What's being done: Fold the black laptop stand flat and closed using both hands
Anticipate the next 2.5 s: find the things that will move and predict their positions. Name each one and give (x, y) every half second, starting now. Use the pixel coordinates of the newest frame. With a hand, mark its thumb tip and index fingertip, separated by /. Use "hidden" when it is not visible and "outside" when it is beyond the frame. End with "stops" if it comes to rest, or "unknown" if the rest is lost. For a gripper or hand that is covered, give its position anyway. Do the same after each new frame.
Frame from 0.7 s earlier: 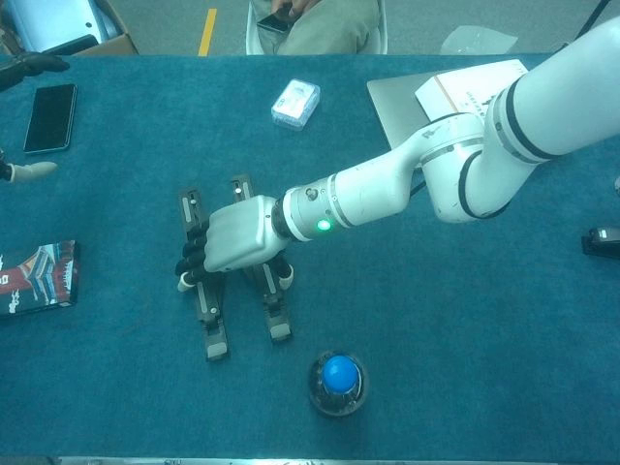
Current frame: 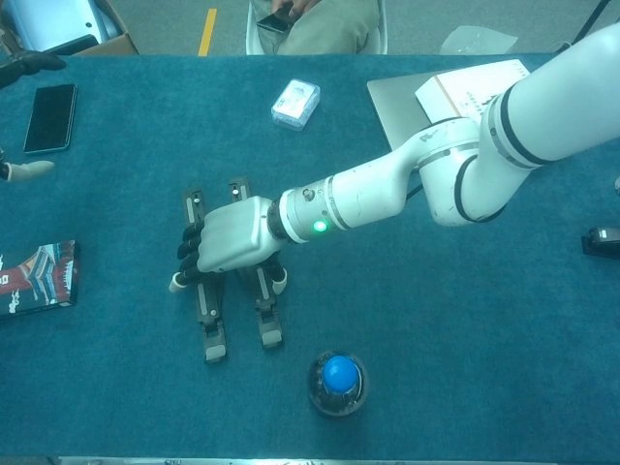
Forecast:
black laptop stand: (231, 270) (242, 271) (250, 268) stops
right robot hand: (277, 292)/(172, 290) (276, 294)/(170, 288) (281, 289)/(176, 281) (304, 250)/(206, 219) (411, 176)/(345, 96) outside
left robot hand: (52, 166)/(65, 64) (55, 169)/(67, 68) (60, 170)/(73, 70) (59, 168)/(72, 68) (37, 151)/(43, 46) outside

